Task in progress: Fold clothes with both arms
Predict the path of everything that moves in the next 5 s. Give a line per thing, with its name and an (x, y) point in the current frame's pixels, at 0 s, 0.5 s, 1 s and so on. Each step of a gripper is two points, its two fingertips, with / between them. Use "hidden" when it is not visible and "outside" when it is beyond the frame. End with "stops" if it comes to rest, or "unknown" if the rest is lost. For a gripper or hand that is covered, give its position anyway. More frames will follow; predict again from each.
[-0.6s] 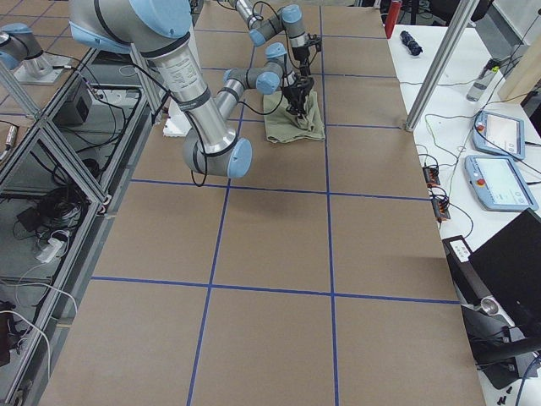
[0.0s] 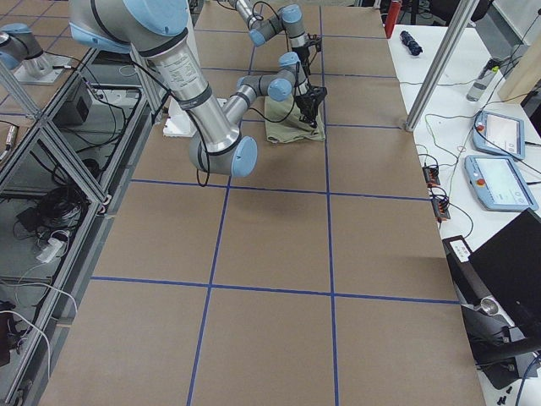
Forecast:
robot's left gripper: (309, 77)/(307, 85) (309, 77)/(307, 85) (308, 79)/(307, 88) (309, 88)/(309, 96) (312, 96)/(312, 98) (321, 91)/(321, 91) (323, 87)/(323, 87) (321, 76)/(320, 84) (322, 42)/(317, 52) (322, 6)/(315, 16) outside
robot's right gripper: (314, 127)/(314, 127) (324, 130)/(323, 132) (327, 116)/(324, 126) (323, 108)/(320, 123) (321, 109)/(318, 124) (321, 112)/(318, 126) (319, 116)/(317, 130) (321, 121)/(322, 135) (331, 142)/(337, 157) (327, 193)/(337, 213) (301, 239)/(307, 265)

